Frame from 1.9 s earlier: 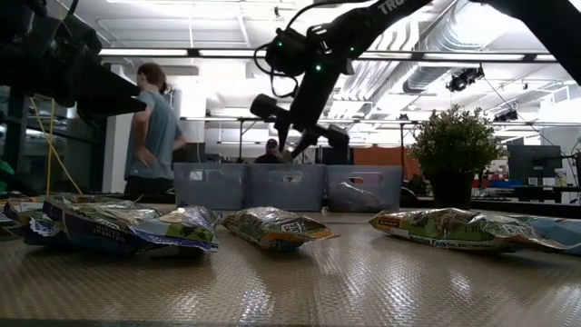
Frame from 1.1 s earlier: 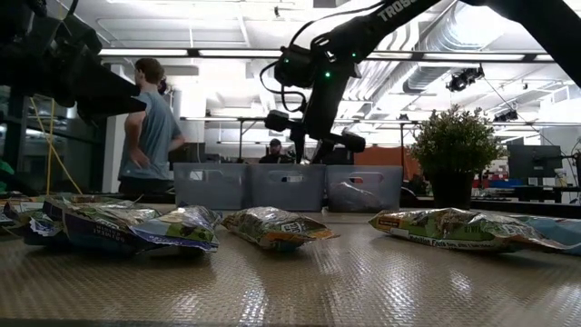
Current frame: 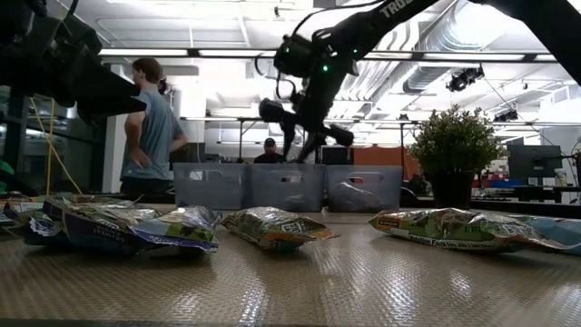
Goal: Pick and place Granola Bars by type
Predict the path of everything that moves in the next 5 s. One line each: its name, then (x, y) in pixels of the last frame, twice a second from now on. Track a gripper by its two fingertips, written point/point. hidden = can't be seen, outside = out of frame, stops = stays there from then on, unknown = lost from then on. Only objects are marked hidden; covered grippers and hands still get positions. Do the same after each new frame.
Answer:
robot's right gripper: (283, 160)/(294, 164) (240, 95)/(248, 103) (219, 73)/(226, 88) (337, 104)/(347, 120) (445, 120)/(453, 127) (494, 106)/(506, 112) (496, 107)/(512, 114) (548, 191)/(572, 191) (566, 250)/outside outside outside

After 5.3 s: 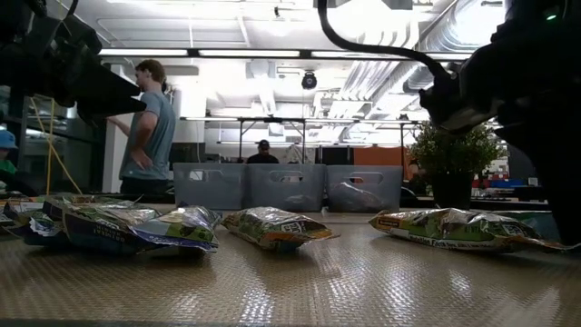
light blue granola bar: (547, 228) (463, 142) (360, 61) (280, 5) (252, 2) (269, 22) (260, 80) (265, 120) (276, 155) (280, 170) (281, 174)
robot's right gripper: (577, 265)/outside (494, 158)/(502, 164) (352, 59)/(359, 70) outside outside (260, 2)/(266, 7) (258, 75)/(263, 79) (266, 131)/(272, 135) (270, 151)/(277, 154) (271, 165)/(277, 168) (273, 170)/(280, 173)

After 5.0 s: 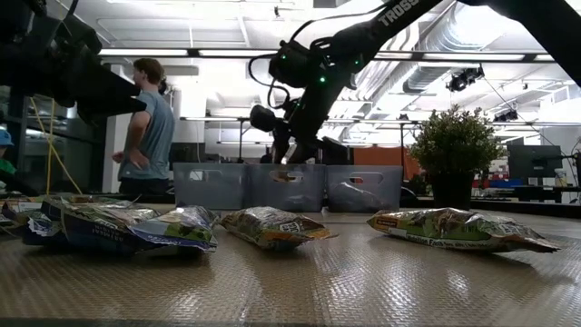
light blue granola bar: (281, 174) (278, 192) (276, 198) stops
robot's right gripper: (273, 170)/(280, 173) (272, 171)/(283, 176) (261, 147)/(271, 151) (249, 92)/(257, 100) outside/(270, 5) outside outside outside (439, 55)/(459, 69) (404, 122)/(430, 132) (414, 170)/(450, 177)

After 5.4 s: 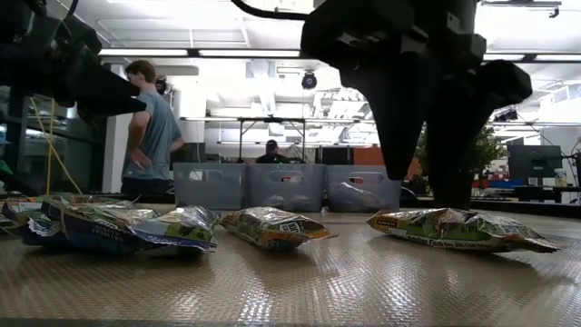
green granola bar: (461, 231) (461, 231) (461, 231) (461, 231) (460, 231) (459, 229) (446, 226) (432, 226) stops
robot's right gripper: (397, 177)/(433, 184) (413, 236)/(453, 241) (414, 240)/(453, 245) (411, 245)/(449, 249) (418, 247)/(444, 250) (409, 239)/(428, 241) (403, 233)/(418, 236) (336, 161)/(350, 169) (351, 161)/(366, 171) (353, 174)/(375, 189) (346, 227)/(371, 233)

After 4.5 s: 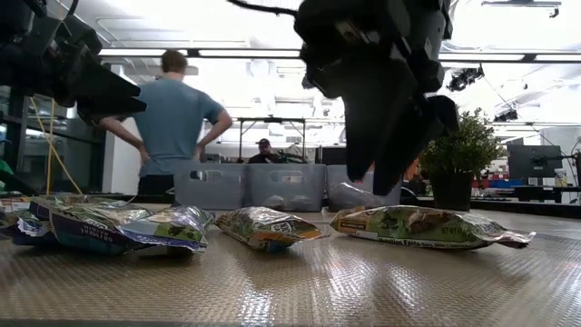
green granola bar: (428, 227) (428, 226) (427, 226) (425, 222) (422, 213) hidden hidden hidden hidden hidden hidden
robot's right gripper: (353, 174)/(375, 189) (346, 227)/(371, 233) (348, 240)/(372, 243) (361, 244)/(374, 246) (342, 206)/(354, 211) (297, 184)/(311, 193) (187, 28)/(198, 51) outside outside outside outside

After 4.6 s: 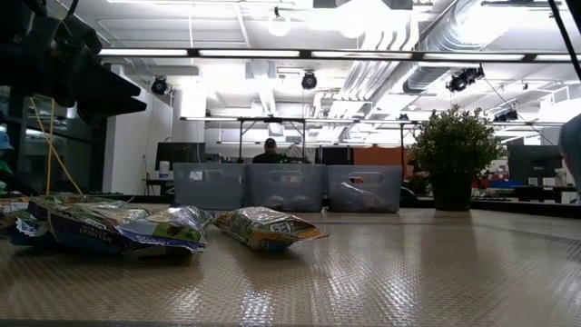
green granola bar: hidden hidden hidden (280, 170) (283, 187) (284, 195) stops
robot's right gripper: outside (269, 7)/(276, 12) (279, 114)/(286, 116) (268, 158)/(276, 159) (279, 186)/(288, 187) (277, 187)/(290, 188) (269, 159)/(286, 160) (255, 45)/(268, 55) outside outside outside

